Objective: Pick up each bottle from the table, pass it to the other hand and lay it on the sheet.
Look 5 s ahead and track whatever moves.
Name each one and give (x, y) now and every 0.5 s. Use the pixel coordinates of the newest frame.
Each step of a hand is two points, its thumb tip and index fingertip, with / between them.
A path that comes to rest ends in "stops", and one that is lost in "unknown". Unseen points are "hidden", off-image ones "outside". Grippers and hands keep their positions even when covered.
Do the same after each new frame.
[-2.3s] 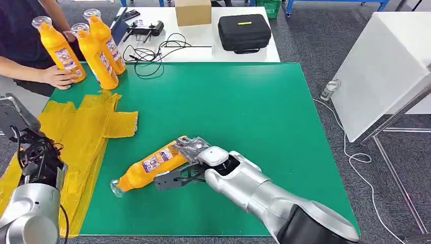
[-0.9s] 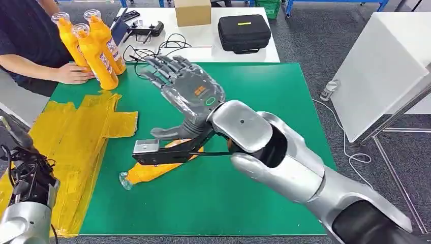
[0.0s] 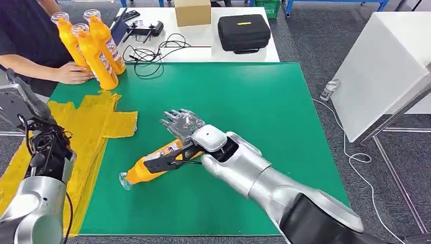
left robot hand: (9, 70)/(7, 82) (13, 68)/(12, 80) (20, 63)/(20, 75) (19, 62)/(21, 74) (18, 62)/(21, 73) (16, 63)/(20, 74) (13, 68)/(17, 77) (15, 74)/(16, 81) (34, 57)/(36, 68) (48, 46)/(50, 58) (55, 44)/(57, 57)
right robot hand: (168, 150)/(160, 121) (171, 155)/(164, 128) (177, 158)/(172, 137) (182, 158)/(176, 140) (186, 158)/(180, 142) (188, 157)/(181, 143) (188, 150)/(181, 133) (190, 118)/(189, 79) (199, 116)/(202, 80) (193, 135)/(194, 106) (189, 149)/(187, 125)
human hand on the left: (79, 64)/(90, 69) (79, 64)/(90, 69) (79, 64)/(90, 69) (80, 64)/(91, 69) (80, 65)/(91, 70) (80, 65)/(91, 70) (80, 65)/(91, 70) (80, 65)/(91, 70) (80, 64)/(90, 70) (79, 64)/(90, 69) (67, 66)/(78, 73)

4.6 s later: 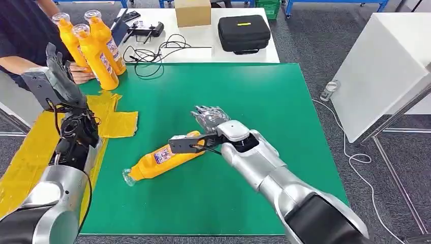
orange juice bottle: (167, 156) (167, 156) (167, 156) (168, 156) (173, 151) (175, 150) (175, 156) (179, 163) stops
orange juice bottle: (75, 45) (69, 66) (71, 139) (102, 150) (99, 151) (106, 134) (141, 119) (165, 121) (145, 104) (107, 72) (71, 51)
left robot hand: (51, 44)/(53, 57) (56, 44)/(58, 56) (61, 42)/(63, 54) (63, 41)/(65, 53) (63, 41)/(65, 53) (46, 53)/(48, 64) (32, 62)/(36, 72) (29, 62)/(34, 73) (23, 67)/(26, 78) (13, 76)/(15, 86) (4, 84)/(6, 92)
right robot hand: (191, 139)/(191, 112) (189, 150)/(187, 128) (190, 156)/(185, 138) (192, 155)/(188, 137) (197, 151)/(193, 132) (182, 132)/(174, 92) (169, 127)/(159, 83) (170, 135)/(161, 99) (166, 140)/(157, 102) (158, 143)/(148, 101) (152, 148)/(142, 105)
human hand on the left: (79, 64)/(90, 69) (65, 75)/(72, 85) (61, 114)/(53, 135) (88, 116)/(80, 134) (84, 115)/(75, 136) (89, 106)/(84, 128) (123, 99)/(121, 121) (148, 103)/(147, 124) (135, 96)/(136, 113) (105, 79)/(112, 90) (75, 69)/(87, 75)

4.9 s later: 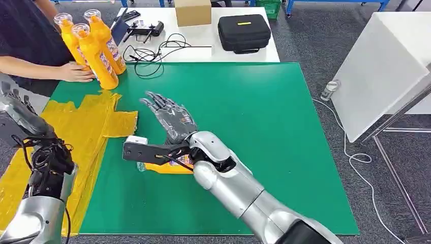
orange juice bottle: (182, 162) (182, 160) (182, 160) (182, 160) (185, 162) (189, 144) (192, 113) (195, 82) (159, 65) (129, 53) (126, 56)
orange juice bottle: (77, 46) (48, 71) (45, 71) (46, 69) (49, 68) (56, 62) (66, 54) (75, 46) stops
left robot hand: (5, 83)/(7, 92) (1, 91)/(5, 90) (0, 91)/(5, 86) (0, 87)/(6, 83) (0, 83)/(4, 77) (15, 82)/(19, 71) (41, 83)/(48, 66) (66, 84)/(76, 61) (98, 85)/(93, 60) (125, 86)/(106, 59) (123, 86)/(103, 61)
right robot hand: (152, 146)/(141, 100) (152, 158)/(146, 123) (168, 167)/(167, 135) (181, 174)/(179, 143) (191, 176)/(188, 147) (198, 162)/(197, 133) (204, 137)/(206, 105) (210, 112)/(214, 78) (178, 95)/(183, 63) (150, 84)/(157, 52) (146, 86)/(154, 54)
human hand on the left: (82, 65)/(92, 71) (51, 81)/(65, 91) (46, 85)/(59, 94) (46, 85)/(59, 94) (50, 84)/(62, 92) (57, 80)/(69, 88) (66, 74)/(79, 81) (75, 69)/(90, 75) (78, 69)/(91, 75) stops

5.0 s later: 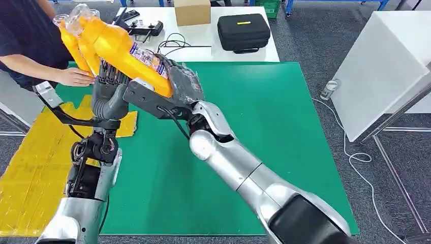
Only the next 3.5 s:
orange juice bottle: (126, 56) (103, 83) (99, 94) (93, 99) (76, 94) (66, 98) (104, 133) (108, 140)
left robot hand: (123, 86)/(103, 61) (115, 90)/(105, 49) (113, 100)/(104, 63) (111, 103)/(98, 71) (93, 100)/(69, 74) (75, 113)/(55, 83) (111, 146)/(112, 116) (111, 151)/(118, 121)
right robot hand: (146, 86)/(154, 54) (133, 121)/(133, 80) (132, 130)/(119, 83) (128, 139)/(105, 86) (138, 126)/(120, 71) (176, 75)/(174, 31) (201, 69)/(199, 26) (204, 71)/(203, 29)

